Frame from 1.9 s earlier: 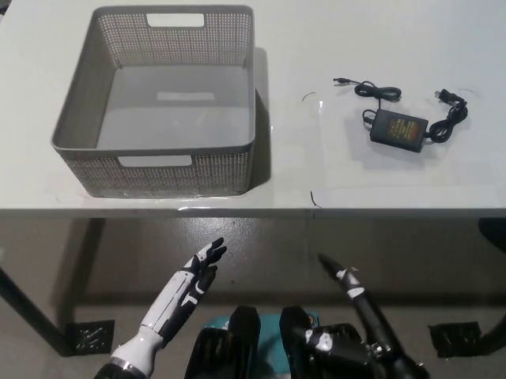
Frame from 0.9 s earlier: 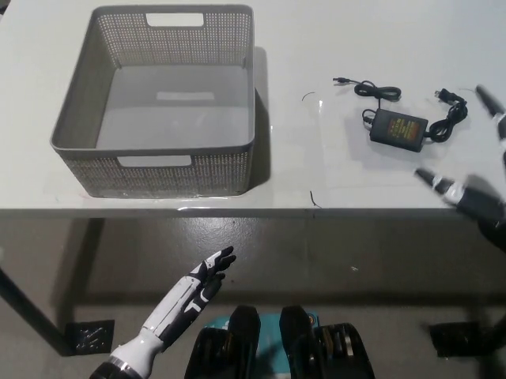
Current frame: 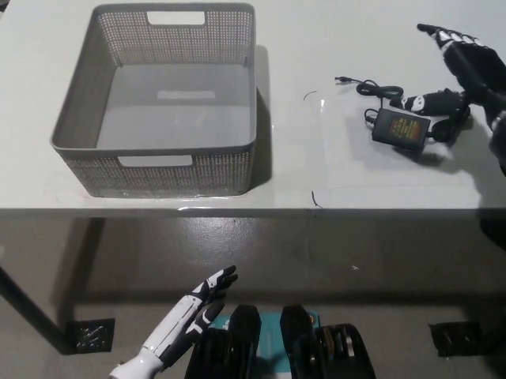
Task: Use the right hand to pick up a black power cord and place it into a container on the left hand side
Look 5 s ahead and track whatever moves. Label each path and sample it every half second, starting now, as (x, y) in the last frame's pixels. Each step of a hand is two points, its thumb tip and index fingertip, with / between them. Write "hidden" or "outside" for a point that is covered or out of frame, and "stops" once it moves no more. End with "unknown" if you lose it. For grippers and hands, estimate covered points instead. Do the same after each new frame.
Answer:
black power adapter with cord: (403, 120) (403, 120) (403, 120) (403, 120) (403, 120) (403, 120) (403, 120) (403, 120) (403, 120) (403, 120) (408, 110)
left robot hand: (222, 302)/(234, 267) (224, 300)/(236, 263) (226, 300)/(238, 261) (227, 301)/(239, 261) (231, 299)/(241, 256) (233, 295)/(242, 252) (234, 290)/(243, 249) (235, 286)/(245, 246) (235, 285)/(246, 245) (236, 281)/(247, 240) (237, 276)/(247, 236)
right robot hand: (391, 103)/(418, 26) (391, 124)/(397, 55) (399, 156)/(414, 93) (399, 161)/(419, 99) (388, 152)/(404, 90) (391, 123)/(397, 91) (388, 103)/(398, 80) (375, 106)/(403, 62) (369, 128)/(393, 86) (362, 146)/(387, 102) (391, 135)/(406, 99)

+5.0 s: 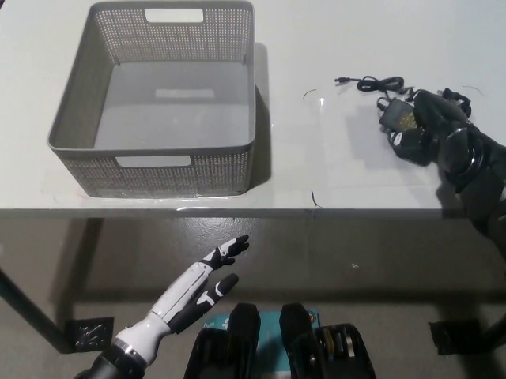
black power adapter with cord: (408, 110) (410, 98) (417, 28) (402, 2) (223, 30) (159, 56) (179, 99) (179, 137) stops
left robot hand: (237, 276)/(247, 236) (238, 270)/(249, 229) (240, 276)/(246, 231) (239, 302)/(244, 257) (252, 323)/(255, 275) (265, 334)/(265, 286) (271, 337)/(271, 289) (270, 337)/(270, 290) (270, 338)/(270, 291) (241, 305)/(244, 257) (229, 292)/(232, 252)
right robot hand: (391, 135)/(406, 99) (395, 114)/(408, 73) (400, 20)/(417, 0) outside (107, 32)/(129, 0) (131, 47)/(145, 5) (156, 71)/(168, 7) (176, 65)/(216, 0) (259, 46)/(330, 0) (337, 261)/(381, 174) (321, 331)/(354, 260)

